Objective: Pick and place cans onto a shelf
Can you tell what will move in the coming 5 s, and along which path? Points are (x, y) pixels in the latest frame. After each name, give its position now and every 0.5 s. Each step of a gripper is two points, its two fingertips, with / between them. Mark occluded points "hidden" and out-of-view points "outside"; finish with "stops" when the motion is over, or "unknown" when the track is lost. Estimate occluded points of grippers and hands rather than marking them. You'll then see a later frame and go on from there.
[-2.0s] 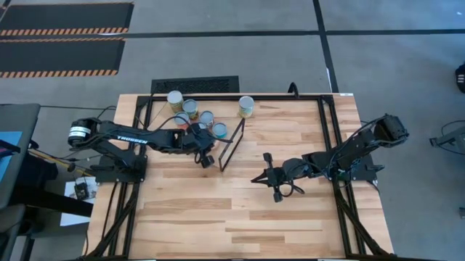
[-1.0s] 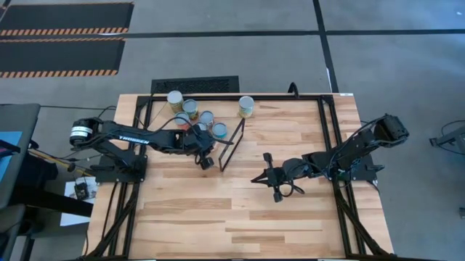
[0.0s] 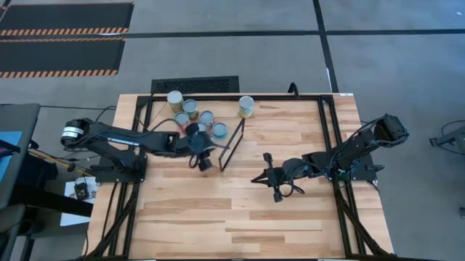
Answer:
tall can with pale yellow-green label: (246, 107) (246, 107) (246, 107) (246, 107) (245, 107) (244, 117) (242, 144) (240, 170) (228, 185) (213, 190) (212, 189)
robot's left gripper: (213, 143)/(214, 148) (210, 169)/(210, 169) (204, 169)/(204, 169) (204, 167)/(204, 167) (204, 169)/(204, 169) stops
robot's right gripper: (252, 183)/(251, 182) (249, 180)/(249, 180) (257, 140)/(257, 139) (252, 113)/(253, 106) (247, 110)/(248, 104) (249, 107)/(249, 107) (263, 123)/(263, 123) (256, 177)/(256, 177) (225, 197)/(225, 197) (214, 196)/(214, 196) (213, 201)/(211, 195)

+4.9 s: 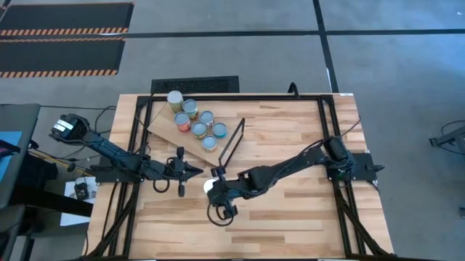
tall can with pale yellow-green label: (212, 188) (212, 189) (212, 189) (212, 189) (212, 189) (196, 176) hidden hidden hidden hidden hidden
robot's left gripper: (203, 171)/(203, 171) (203, 172)/(203, 172) (202, 185)/(202, 185) (209, 193)/(209, 199) (212, 191)/(211, 194) (202, 183)/(202, 183) (166, 149)/(166, 149) (165, 128)/(165, 128) (167, 115)/(167, 115) (170, 113)/(170, 113) (169, 111)/(171, 113)
robot's right gripper: (211, 198)/(210, 193) (233, 194)/(233, 194) (251, 169)/(251, 169) (258, 163)/(258, 163) stops

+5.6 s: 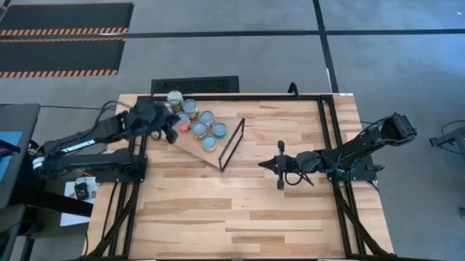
robot's left gripper: (179, 116)/(180, 118) (195, 142)/(195, 142) (193, 147)/(193, 148) (188, 146)/(188, 146) (181, 142)/(181, 142) stops
robot's right gripper: (258, 165)/(258, 165) (261, 165)/(261, 164) (274, 145)/(274, 145) (284, 144)/(284, 144) (292, 138)/(292, 138) stops

